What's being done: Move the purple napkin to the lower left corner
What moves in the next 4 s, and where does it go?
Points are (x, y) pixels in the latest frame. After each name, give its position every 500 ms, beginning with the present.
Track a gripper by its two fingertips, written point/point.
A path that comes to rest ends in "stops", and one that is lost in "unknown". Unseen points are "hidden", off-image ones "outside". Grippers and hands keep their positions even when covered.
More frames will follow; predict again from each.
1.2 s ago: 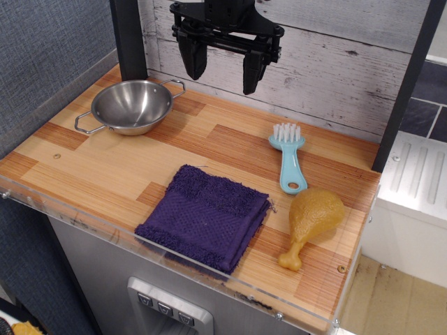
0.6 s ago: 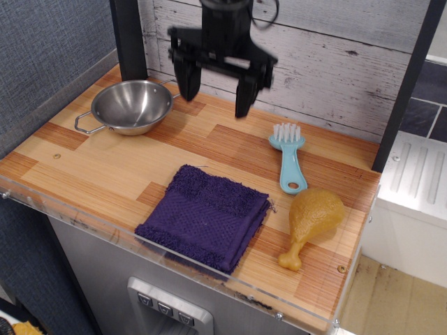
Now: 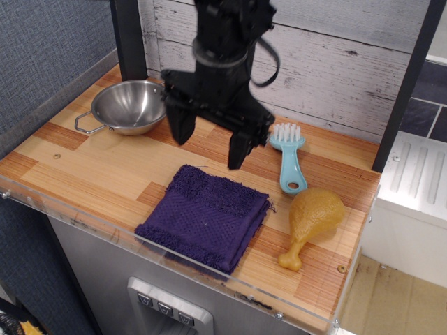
purple napkin: (205, 217) (205, 217) (208, 215) (200, 207) (135, 181) (65, 165) (64, 161) stops
black robot gripper: (181, 144)/(233, 169) (167, 177)/(219, 203) (175, 194)/(222, 221) (170, 199)/(213, 225) (108, 176)/(149, 195) (34, 166)/(72, 181) (46, 154)/(82, 170) (59, 126)/(100, 141) (69, 105)/(117, 117)

